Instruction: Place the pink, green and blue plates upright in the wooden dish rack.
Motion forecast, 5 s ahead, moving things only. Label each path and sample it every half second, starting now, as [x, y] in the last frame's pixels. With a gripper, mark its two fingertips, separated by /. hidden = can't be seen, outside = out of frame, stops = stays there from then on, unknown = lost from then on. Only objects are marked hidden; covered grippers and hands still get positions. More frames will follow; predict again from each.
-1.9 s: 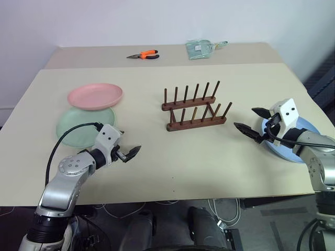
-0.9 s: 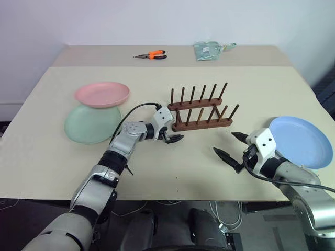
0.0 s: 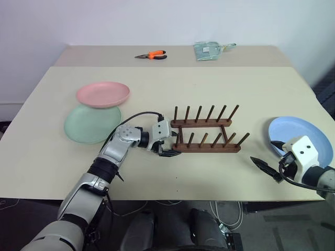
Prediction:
wooden dish rack: [206, 132] [205, 131] [204, 112] [203, 111] [202, 110] [202, 110] [202, 110] [201, 110] [201, 110] [200, 110] [197, 110]
pink plate: [103, 95] [102, 96] [99, 97] [98, 96] [96, 96] [127, 87] [167, 75] [218, 54] [237, 60] [235, 87] [229, 92]
green plate: [93, 123] [92, 124] [89, 125] [88, 124] [87, 124] [86, 124] [86, 124] [85, 124] [85, 124] [85, 124] [82, 126]
blue plate: [300, 142] [298, 141] [296, 139] [295, 139] [294, 139] [293, 139] [293, 139] [292, 138] [292, 138] [293, 138] [289, 135]
left gripper: [182, 153]/[178, 134] [182, 168]/[178, 158] [185, 137]/[179, 131] [138, 119]/[132, 115] [90, 102]/[85, 99] [119, 97]/[116, 92] [152, 80]/[150, 77] [150, 58]/[138, 60] [170, 119]/[158, 109] [180, 138]/[165, 122] [87, 110]/[71, 107]
right gripper: [250, 156]/[270, 142] [234, 161]/[237, 158] [227, 132]/[230, 129] [214, 135]/[223, 124] [201, 138]/[215, 119] [198, 123]/[209, 112] [194, 106]/[201, 103] [212, 84]/[219, 83] [234, 74]/[240, 72] [236, 77]/[245, 75] [237, 51]/[267, 25]

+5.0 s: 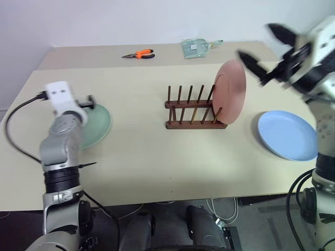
wooden dish rack: [197, 110] [204, 111] [204, 111] [202, 110] stops
pink plate: [229, 92] [238, 94] [238, 94] [235, 93] stops
green plate: [82, 126] [83, 119] [125, 100] [158, 82] [201, 63] [216, 69] [210, 92] stops
blue plate: [289, 135] [297, 141] [296, 141] [294, 139] [294, 139] [294, 138] [293, 137] [293, 137] [288, 70] [284, 3] [211, 35]
left gripper: [87, 110]/[71, 107] [69, 135]/[65, 131] [99, 109]/[97, 105] [113, 59]/[108, 59] [140, 88]/[128, 84] [160, 124]/[145, 114] [170, 131]/[155, 120] [185, 143]/[172, 128] [176, 139]/[163, 125] [166, 135]/[154, 122] [160, 134]/[148, 122]
right gripper: [237, 51]/[267, 25] [161, 138]/[170, 108] [163, 129]/[171, 99] [168, 107]/[174, 98] [198, 72]/[204, 72] [213, 66]/[219, 66] [225, 90]/[237, 88] [263, 132]/[287, 123] [273, 66]/[289, 62] [283, 0]/[291, 0] [213, 24]/[220, 24]

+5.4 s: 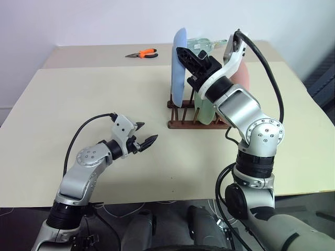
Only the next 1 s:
blue plate: [179, 67] [183, 87] [182, 93]
left gripper: [158, 135]/[145, 123] [156, 136]/[143, 124] [139, 137]/[124, 127]
right gripper: [176, 48]/[183, 48] [213, 58]/[226, 52] [245, 103]/[260, 95]

